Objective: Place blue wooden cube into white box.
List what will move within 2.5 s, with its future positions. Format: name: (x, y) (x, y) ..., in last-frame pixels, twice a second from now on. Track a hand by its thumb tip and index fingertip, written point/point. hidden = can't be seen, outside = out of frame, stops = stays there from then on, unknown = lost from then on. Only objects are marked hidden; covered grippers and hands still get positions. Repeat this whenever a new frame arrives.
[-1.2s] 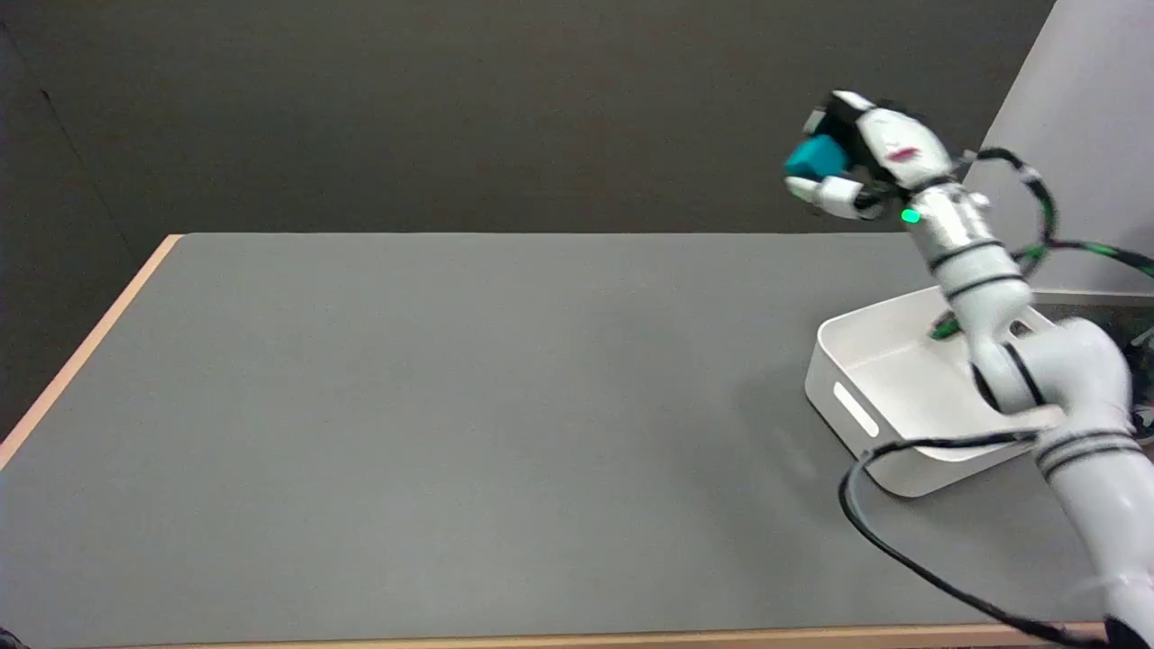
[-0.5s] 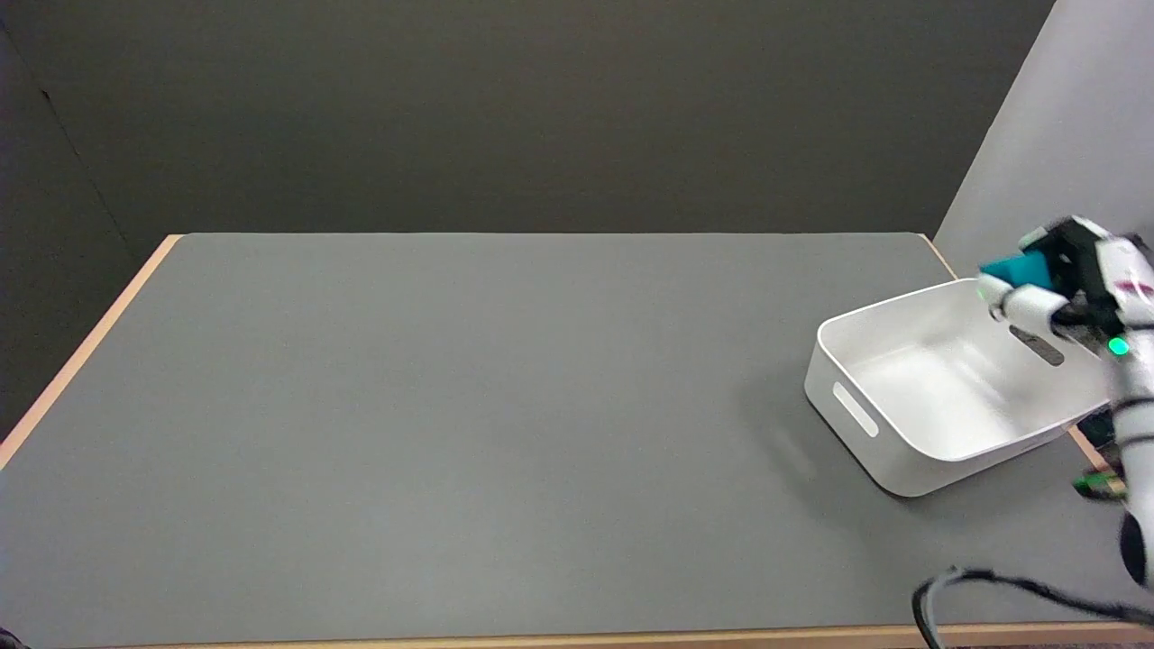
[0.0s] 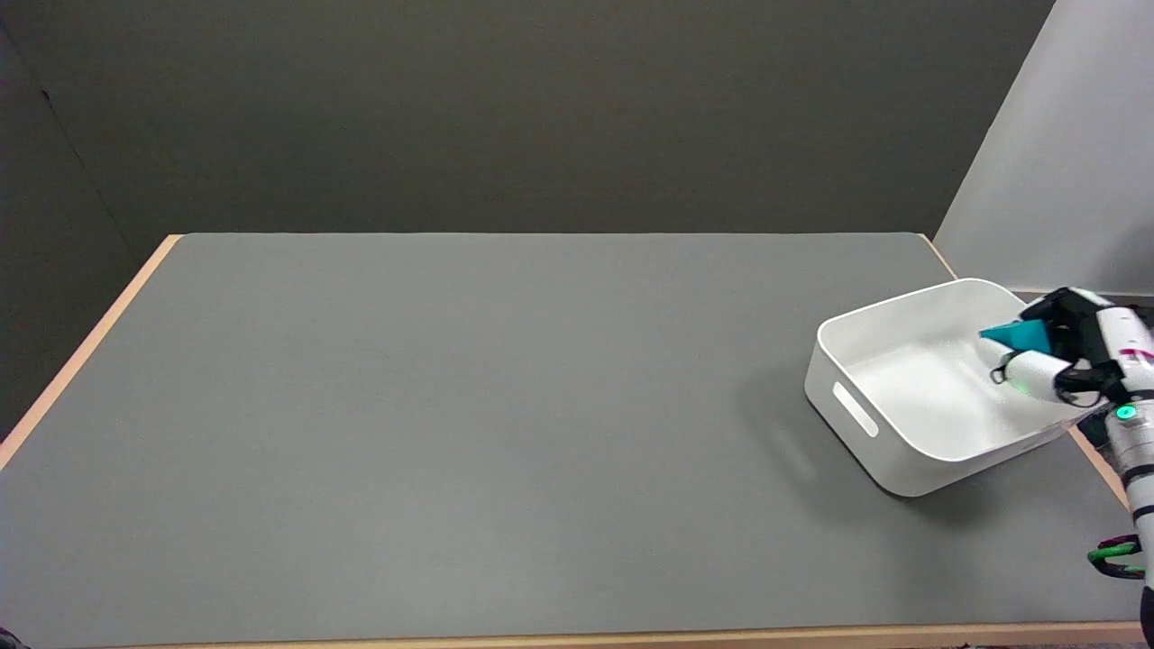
blue wooden cube: (1021, 343) (955, 365) (935, 386) (938, 391) (938, 391) hidden
white robot hand: (1001, 361)/(1024, 317) (946, 329)/(997, 288) (951, 280)/(1012, 224) (958, 181)/(981, 99) (861, 132)/(821, 80) (726, 190)/(644, 125)

